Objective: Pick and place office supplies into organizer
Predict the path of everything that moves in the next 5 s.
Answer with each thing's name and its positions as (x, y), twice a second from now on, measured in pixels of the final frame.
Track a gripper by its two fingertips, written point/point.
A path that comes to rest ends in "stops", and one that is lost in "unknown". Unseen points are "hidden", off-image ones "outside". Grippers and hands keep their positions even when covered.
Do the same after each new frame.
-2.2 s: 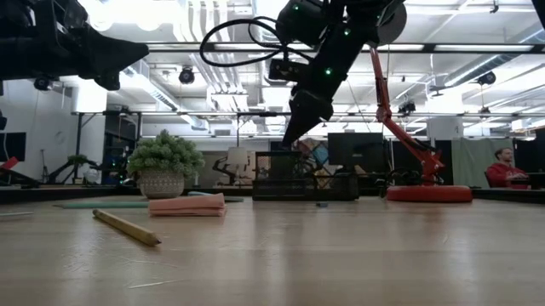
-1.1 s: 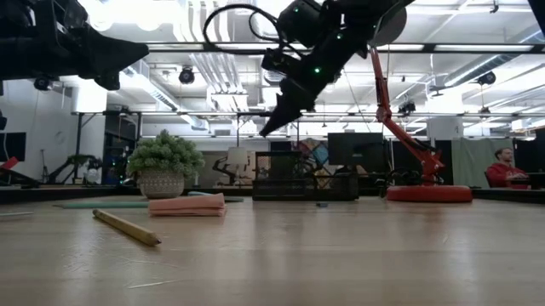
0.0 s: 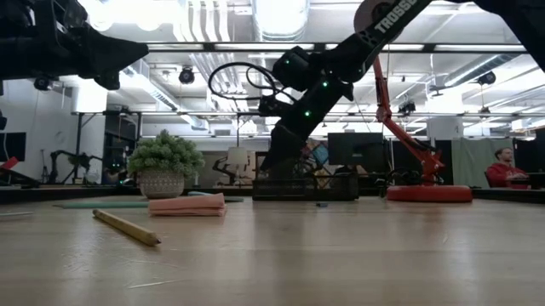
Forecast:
robot's right gripper: (263, 168)/(263, 168) (269, 172)/(269, 172) (283, 180)/(283, 180) (292, 183)/(292, 183) (295, 183)/(295, 183) (293, 172)/(293, 172) (299, 176)/(299, 176) stops

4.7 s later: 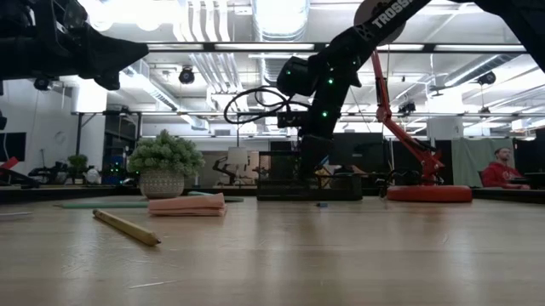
robot's right gripper: (302, 178)/(302, 177) (302, 178)/(302, 177) (295, 171)/(295, 170) (291, 165)/(291, 163) (300, 168)/(298, 166) (316, 168)/(311, 166) (330, 183)/(325, 181) (326, 186)/(320, 183) (325, 195)/(319, 192) (327, 204)/(321, 200) (329, 205)/(322, 202)

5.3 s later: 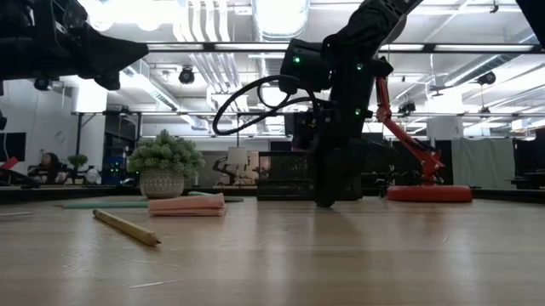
small blue binder clip: (322, 205) (322, 205) (322, 205) (322, 203) (317, 198) (307, 189) (294, 178) (285, 169) (280, 165) (283, 165) (289, 168)
robot's right gripper: (330, 206)/(323, 203) (328, 205)/(326, 204) (328, 205)/(328, 205) (330, 203)/(330, 203) (321, 194)/(321, 194) (314, 185)/(314, 185) (299, 172)/(299, 172) (288, 164)/(288, 164) (281, 159)/(281, 159) (285, 160)/(285, 160) (293, 165)/(293, 165)

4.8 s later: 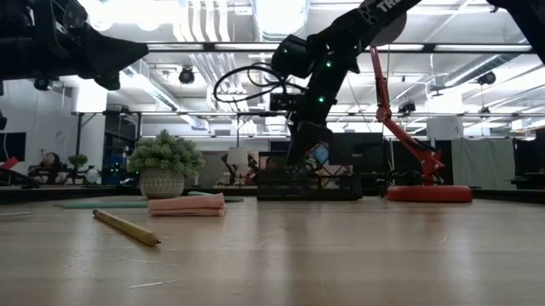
small blue binder clip: (288, 167) (292, 169) (296, 172) (297, 173) (298, 179) hidden hidden hidden hidden hidden hidden
robot's right gripper: (290, 163)/(290, 163) (295, 167)/(295, 167) (300, 169)/(300, 169) (300, 169)/(300, 169) (300, 169)/(300, 169) (300, 169)/(300, 169) (300, 170)/(299, 169) (300, 170)/(299, 169) (299, 170)/(299, 169) (290, 150)/(290, 150) (275, 115)/(275, 115)

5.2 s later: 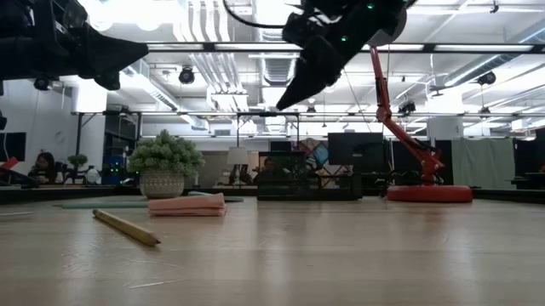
robot's right gripper: (280, 107)/(280, 107) (297, 89)/(297, 90) (295, 94)/(295, 96) (295, 72)/(292, 78) (301, 63)/(296, 70) (301, 56)/(299, 61) (361, 63)/(361, 64) (390, 82)/(390, 82) (406, 71)/(406, 71) (416, 70)/(416, 70) (417, 69)/(417, 69)

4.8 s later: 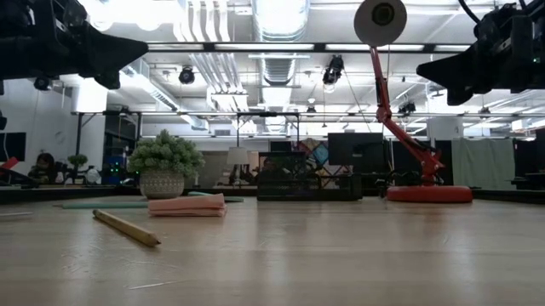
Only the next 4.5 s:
robot's left gripper: (148, 53)/(148, 53) (153, 39)/(147, 30) (180, 9)/outside (213, 34)/(205, 21) (218, 80)/(211, 66) (201, 134)/(195, 126) (192, 184)/(187, 187) (191, 200)/(187, 208) (192, 208)/(188, 216) (190, 213)/(189, 216)
robot's right gripper: (417, 71)/(417, 71) (418, 58)/(418, 58) (417, 59)/(417, 59) (417, 59)/(417, 59) (415, 63)/(415, 63) (414, 67)/(414, 67) stops

